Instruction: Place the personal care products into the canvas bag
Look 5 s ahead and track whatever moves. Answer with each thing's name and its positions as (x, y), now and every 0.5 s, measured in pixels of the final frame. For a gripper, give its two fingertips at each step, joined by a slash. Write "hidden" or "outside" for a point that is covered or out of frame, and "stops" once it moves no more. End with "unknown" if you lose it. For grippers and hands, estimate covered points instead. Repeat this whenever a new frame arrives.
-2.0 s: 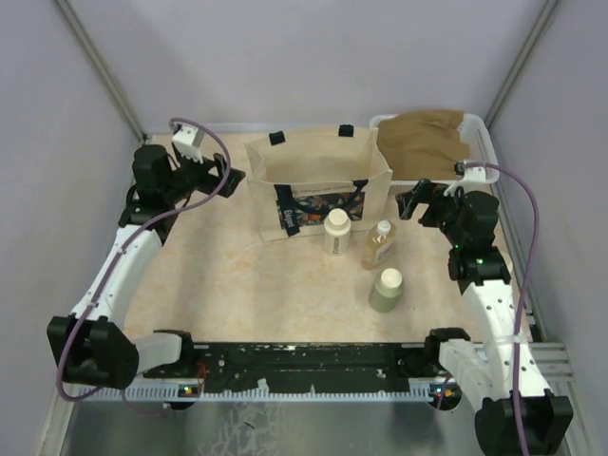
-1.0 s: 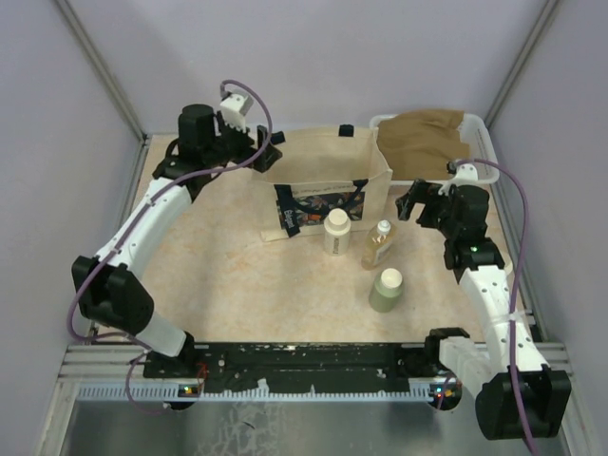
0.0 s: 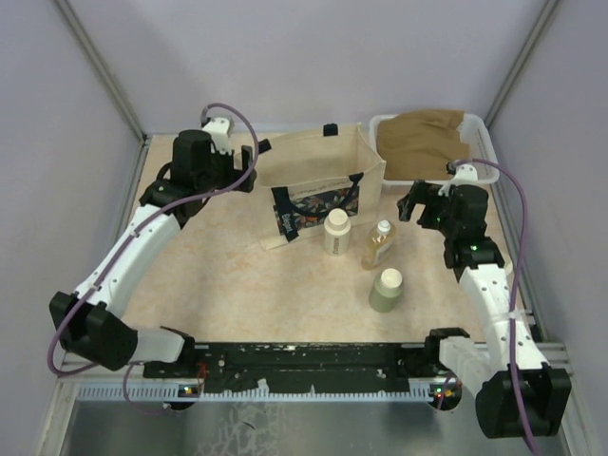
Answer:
canvas tote bag: (313, 184) (311, 185) (304, 187) (298, 186) (286, 191) (270, 205) (264, 213) stops
robot's left gripper: (222, 169)/(255, 173) (219, 180)/(252, 182) (186, 180)/(222, 178) (207, 210)/(240, 209) (214, 221)/(246, 221) (203, 240)/(235, 238) (199, 231)/(232, 228) (164, 156)/(206, 155) (187, 122)/(227, 125) (206, 141)/(240, 148) (222, 146)/(252, 155)
robot's right gripper: (400, 201)/(433, 206) (398, 182)/(430, 186) (386, 168)/(416, 170) (363, 157)/(393, 153) (332, 166)/(358, 156) (311, 182)/(334, 168) (311, 186)/(335, 171) (338, 168)/(369, 157) (349, 162)/(383, 152) (363, 184)/(400, 177) (372, 207)/(409, 202)

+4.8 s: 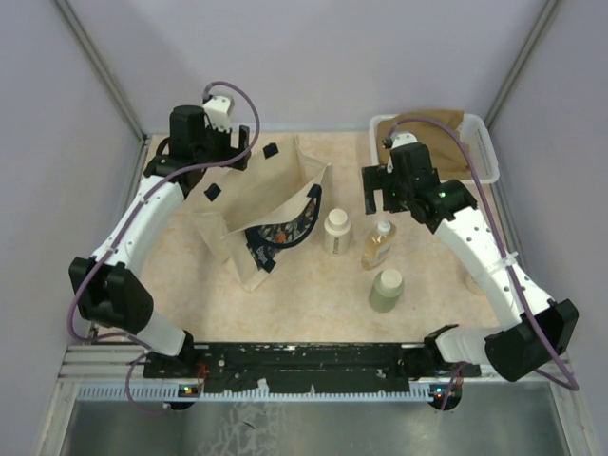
canvas tote bag: (265, 211) (265, 211) (264, 211) (258, 210) (253, 213) (253, 214) (253, 214) (253, 214) (253, 214) (254, 215) (257, 218)
amber liquid bottle: (378, 245) (378, 245) (378, 245) (378, 245) (378, 247) (379, 248) (379, 230) (376, 180) (338, 167) (300, 171) (277, 151)
robot's left gripper: (218, 144)/(249, 153) (223, 148)/(253, 158) (234, 171)/(256, 178) (241, 176)/(241, 176) (238, 185)/(238, 185) (239, 186)/(239, 186) (239, 187)/(239, 187) (238, 187)/(238, 187) (240, 189)/(240, 189) (244, 191)/(244, 191) (248, 192)/(248, 192)
robot's right gripper: (369, 202)/(406, 196) (374, 215)/(411, 209) (374, 216)/(411, 210) (372, 225)/(408, 219) (369, 235)/(404, 232) (370, 240)/(398, 239) (370, 237)/(392, 236) (374, 190)/(398, 187) (321, 150)/(342, 140) (281, 158)/(294, 147) (262, 134)/(275, 122)

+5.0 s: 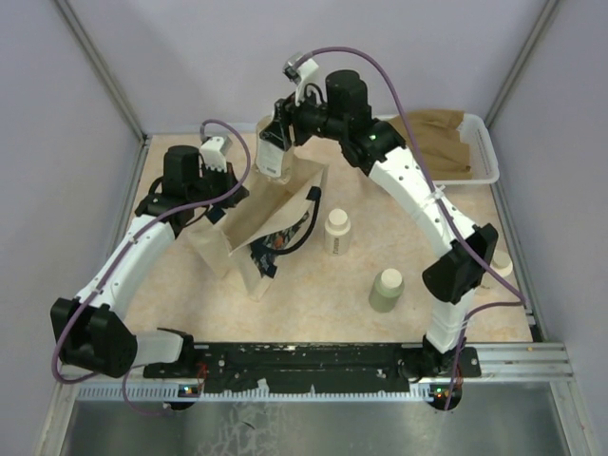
amber liquid bottle: (275, 148) (278, 189) (285, 191) (287, 192) (287, 192) (287, 192) (287, 192) (287, 192) (287, 192) (287, 193) hidden
white bottle: (336, 232) (336, 232) (336, 232) (336, 232) (336, 232) (336, 232) (336, 232) (340, 233) (345, 182) (303, 163) (268, 189)
robot's right gripper: (261, 134)/(274, 122) (266, 182)/(277, 170) (275, 188)/(287, 175) (264, 181)/(287, 157) (310, 176)/(347, 159) (328, 220)/(360, 207) (324, 234)/(352, 222) (329, 234)/(351, 225) (340, 186)/(366, 176) (296, 149)/(319, 132) (259, 192)/(276, 173)

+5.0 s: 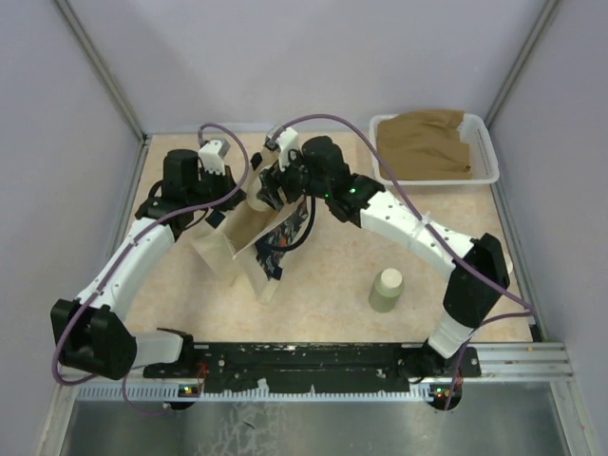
white bottle: (265, 193) (269, 205) (272, 207) (274, 208) (275, 208) (275, 208) (275, 208) (275, 208) (275, 208) (275, 208) hidden
green bottle with white cap: (386, 290) (386, 290) (386, 290) (386, 290) (386, 290) (386, 290) (386, 290) (381, 283) (342, 209) (292, 184) (265, 205)
robot's right gripper: (258, 194)/(275, 176) (264, 210)/(279, 193) (262, 203)/(284, 179) (294, 179)/(328, 159) (362, 243)/(400, 236) (376, 272)/(412, 271) (369, 285)/(403, 285) (374, 286)/(401, 284) (331, 192)/(360, 184) (283, 176)/(307, 162) (256, 214)/(275, 197)

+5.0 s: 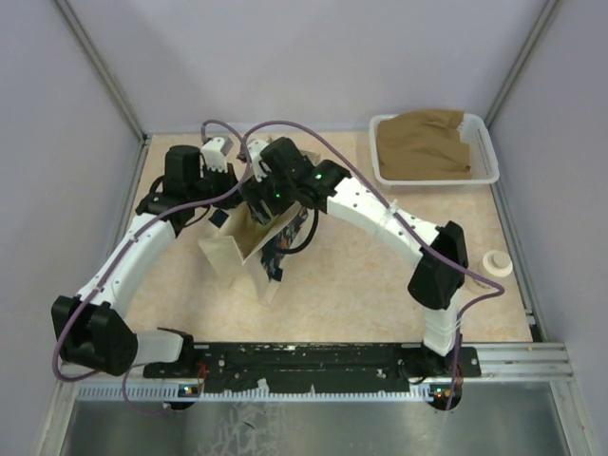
green bottle with white cap: (263, 207) (260, 214) (265, 218) stops
wide cream bottle: (490, 270) (490, 270) (490, 270) (490, 270) (490, 270) (490, 270) (490, 270) (490, 270) (486, 268) (464, 247) (409, 193)
robot's right gripper: (255, 216)/(274, 199) (253, 209)/(272, 193) (258, 208)/(285, 186) (280, 193)/(313, 172) (389, 205)/(432, 206) (454, 243)/(492, 263) (474, 257)/(501, 285) (477, 258)/(502, 286) (482, 259)/(502, 278) (464, 249)/(486, 265) (404, 180)/(430, 184)

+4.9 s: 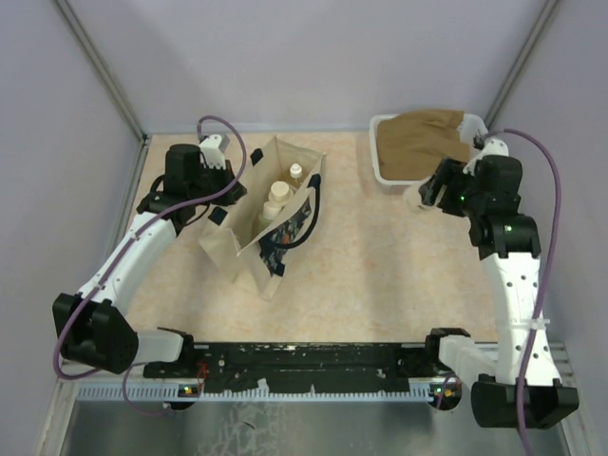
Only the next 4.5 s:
wide cream bottle: (427, 193) (331, 194) (264, 201) (248, 227) (251, 234) (251, 239) (250, 243) stops
robot's left gripper: (246, 190)/(246, 190) (241, 190)/(241, 190) (238, 191)/(238, 191) (235, 194)/(235, 194) (235, 194)/(235, 194) (234, 194)/(234, 194) (234, 195)/(234, 195) (220, 168)/(241, 171) (193, 163)/(225, 162) (183, 185)/(212, 177)
robot's right gripper: (423, 188)/(449, 195) (313, 191)/(335, 180) (258, 201)/(276, 184) (238, 232)/(256, 215) (247, 237)/(267, 222) (250, 246)/(269, 231) (247, 248)/(274, 227) (276, 203)/(312, 183) (391, 163)/(430, 169) (401, 194)/(437, 202)

